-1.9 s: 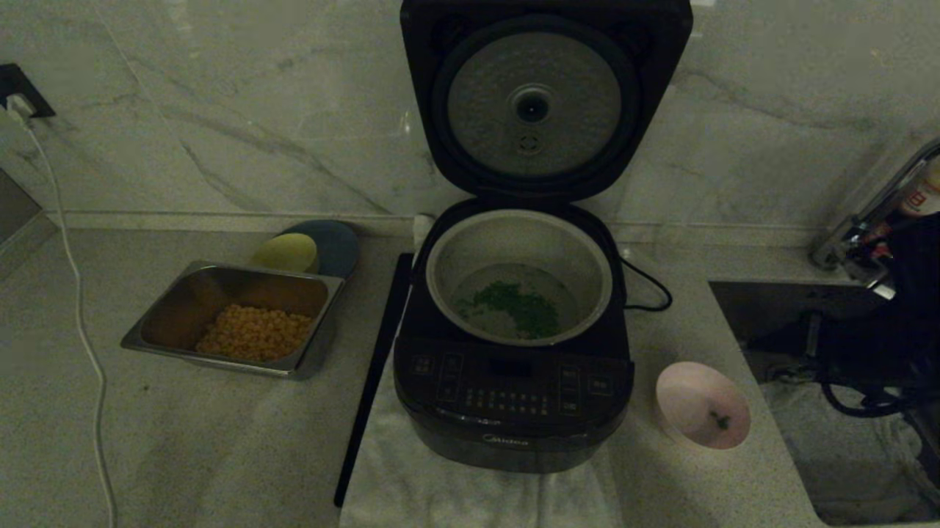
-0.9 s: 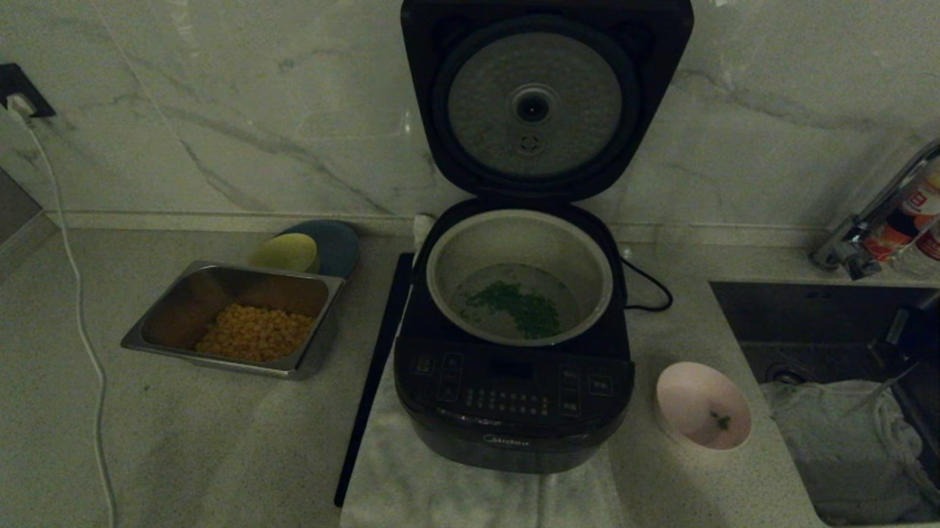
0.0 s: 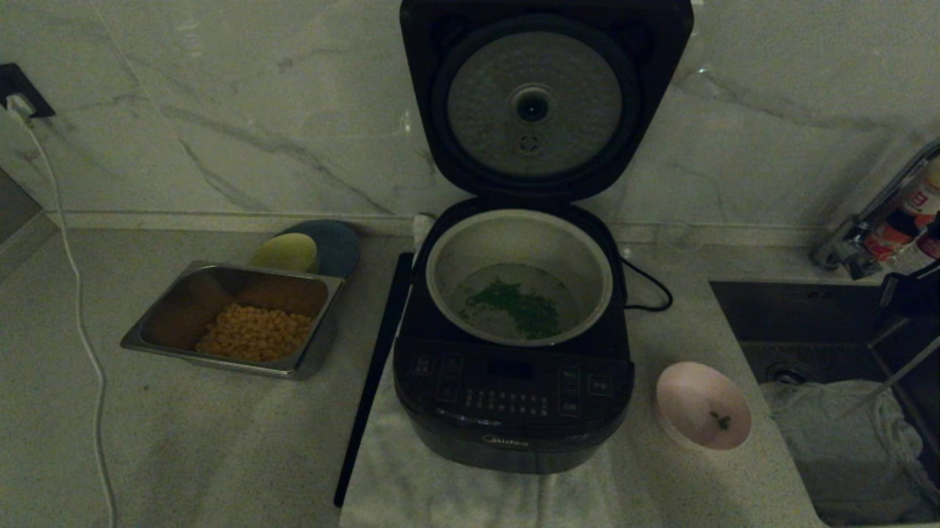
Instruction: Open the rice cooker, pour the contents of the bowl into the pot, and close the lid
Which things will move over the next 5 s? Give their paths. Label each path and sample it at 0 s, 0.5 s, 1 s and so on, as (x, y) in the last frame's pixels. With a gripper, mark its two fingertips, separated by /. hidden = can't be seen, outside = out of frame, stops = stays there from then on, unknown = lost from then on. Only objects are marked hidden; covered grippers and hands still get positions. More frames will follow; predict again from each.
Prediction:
black robot gripper: (884, 299)/(884, 307) (869, 285)/(869, 293) (855, 278)/(855, 285) (847, 273)/(847, 280) (833, 275)/(833, 282) (822, 276)/(822, 283) (816, 275)/(816, 282) (815, 274)/(815, 282) (815, 272)/(815, 279) (815, 270)/(815, 277) (815, 247)/(815, 255)

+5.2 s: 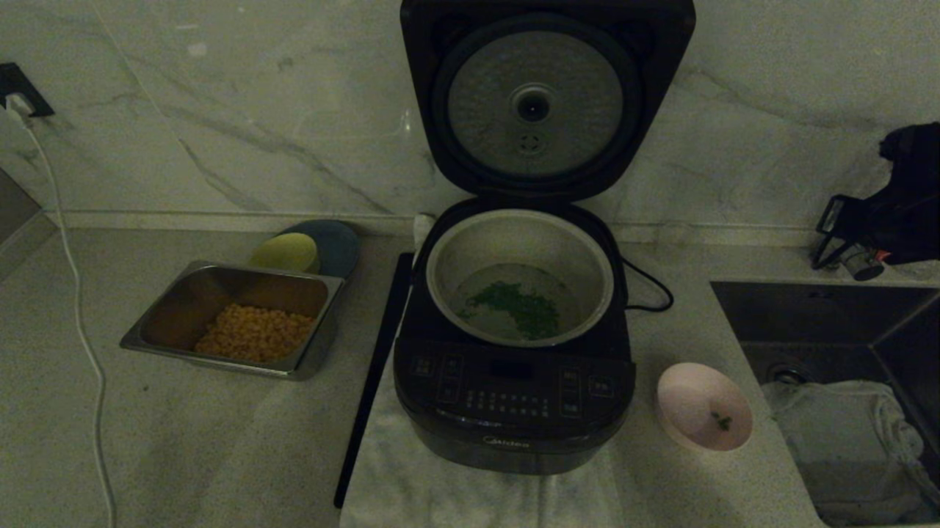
black rice cooker lid: (540, 91) (540, 91) (540, 91) (540, 91) (540, 91) (540, 99) (536, 138) (532, 181) (523, 233) (517, 274) (517, 274)
black robot gripper: (815, 236)/(815, 243) (786, 113)/(786, 120) (730, 28)/(730, 35) (672, 0)/(672, 0) (632, 1)/(632, 3) (620, 16)/(620, 23) (623, 79)/(623, 86) (623, 147)/(623, 155) (611, 237)/(611, 246) (598, 306)/(598, 315) (591, 289)/(591, 298)

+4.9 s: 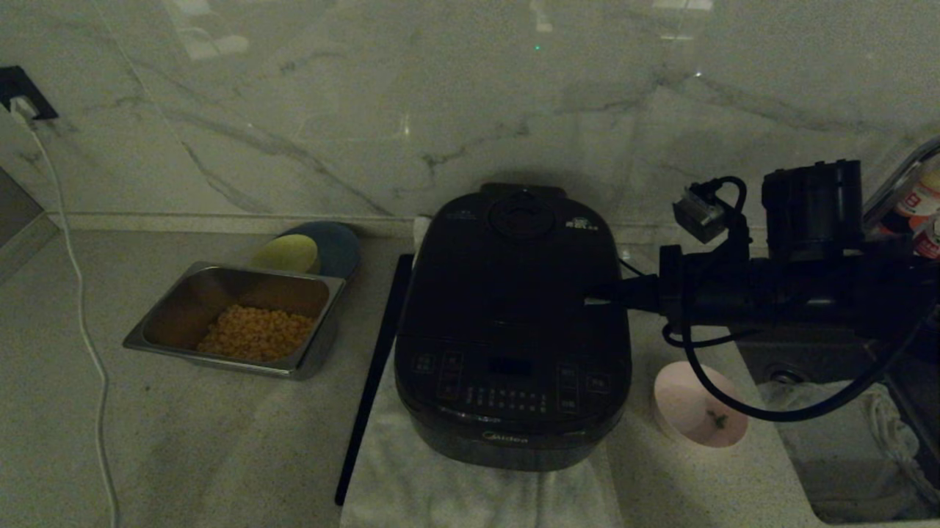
black robot gripper: (585, 293)/(585, 302) (634, 259)/(635, 268) (661, 274)/(663, 285) (620, 381)/(623, 392) (609, 390)/(611, 402) (610, 386)/(613, 398) (613, 375)/(616, 386) (610, 366)/(613, 378) (605, 368)/(608, 380) (600, 373)/(603, 385) (599, 377)/(602, 389)

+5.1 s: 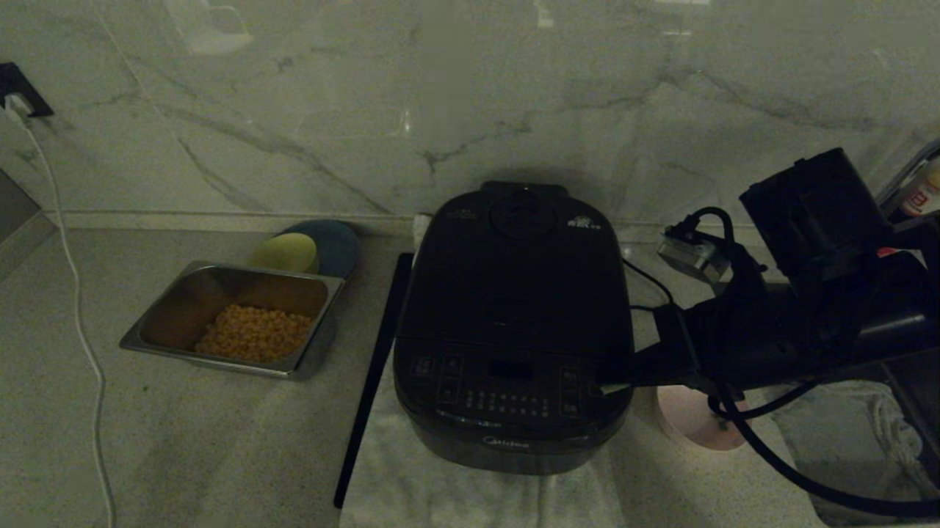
black robot gripper: (599, 378)/(602, 390) (602, 383)/(605, 394) (603, 382)/(606, 393) (599, 380)/(602, 392) (594, 379)/(597, 390) (589, 377)/(592, 389) (589, 377)/(592, 389) (620, 339)/(622, 351) (761, 263)/(762, 273) outside outside

